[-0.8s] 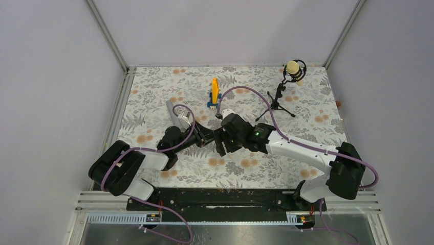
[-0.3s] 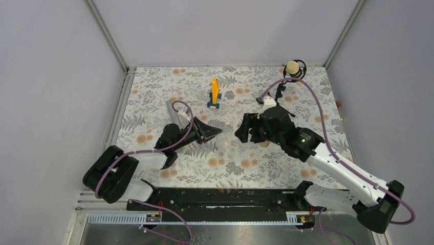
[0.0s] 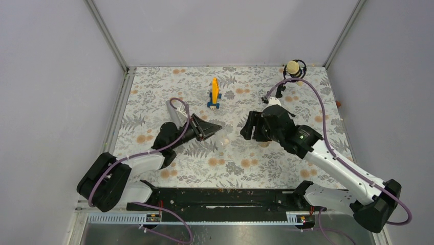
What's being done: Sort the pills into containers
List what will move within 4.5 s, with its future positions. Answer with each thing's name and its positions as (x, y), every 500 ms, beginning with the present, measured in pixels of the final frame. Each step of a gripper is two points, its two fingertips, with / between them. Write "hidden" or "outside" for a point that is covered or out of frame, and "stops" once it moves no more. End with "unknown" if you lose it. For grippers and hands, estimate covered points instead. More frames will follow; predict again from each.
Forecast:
small clear plastic pill bag: (224, 137) (222, 135) (223, 136) (223, 136) (224, 135) (228, 141) (233, 146) (239, 150) stops
robot's left gripper: (221, 128)/(221, 126) (221, 125)/(221, 124) (221, 126)/(221, 124) (221, 124)/(221, 122) (221, 123)/(221, 122) (221, 129)/(222, 128) (238, 142)/(241, 141) (239, 144)/(246, 140) (219, 143)/(234, 139) (188, 131)/(205, 128)
robot's right gripper: (241, 131)/(254, 132) (227, 129)/(240, 130) (220, 130)/(229, 131) (216, 131)/(220, 132) (216, 131)/(219, 132) (231, 130)/(242, 132) (253, 131)/(268, 133) (256, 133)/(272, 135) (271, 134)/(290, 137) (314, 130)/(336, 138)

